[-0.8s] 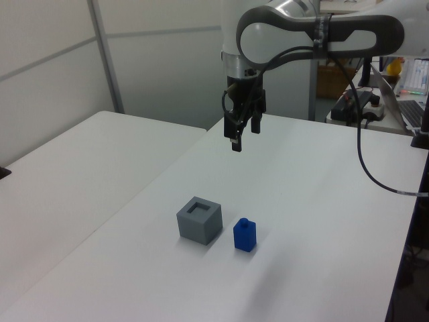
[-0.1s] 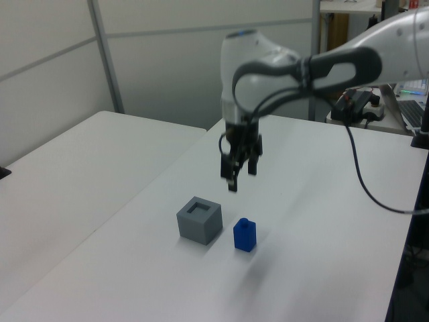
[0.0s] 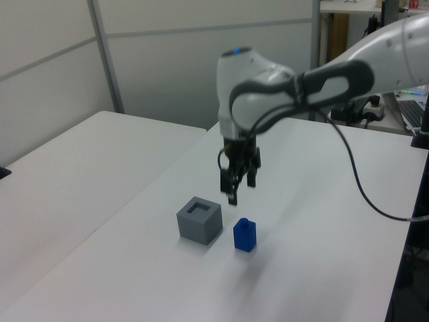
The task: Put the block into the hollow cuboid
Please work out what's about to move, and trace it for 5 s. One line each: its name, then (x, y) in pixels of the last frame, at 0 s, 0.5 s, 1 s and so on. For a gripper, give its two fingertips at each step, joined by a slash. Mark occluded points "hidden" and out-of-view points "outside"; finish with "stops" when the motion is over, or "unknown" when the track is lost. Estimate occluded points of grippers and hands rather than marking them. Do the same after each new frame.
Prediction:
blue block with knob: (245, 235) (245, 235) (245, 235) (238, 209) (211, 187) (199, 197) (197, 199) (198, 200) (206, 206) stops
gripper: (251, 188)/(234, 204) (253, 216)/(239, 236) (250, 226)/(243, 237) (244, 201)/(236, 212) (219, 178)/(209, 187) (207, 188)/(196, 196) (204, 190)/(193, 199) (205, 191)/(194, 200) (208, 186)/(190, 201) (211, 186)/(191, 203) (230, 198)/(214, 213)

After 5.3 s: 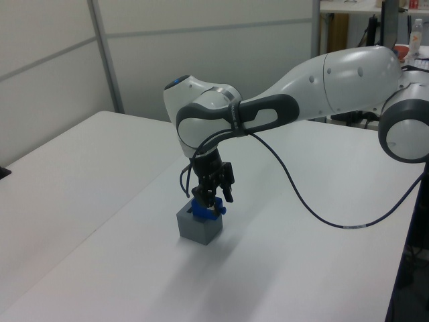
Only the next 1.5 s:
gripper: (230, 203)/(217, 216) (228, 208)/(219, 217) (225, 201)/(219, 208) (225, 200)/(219, 206)

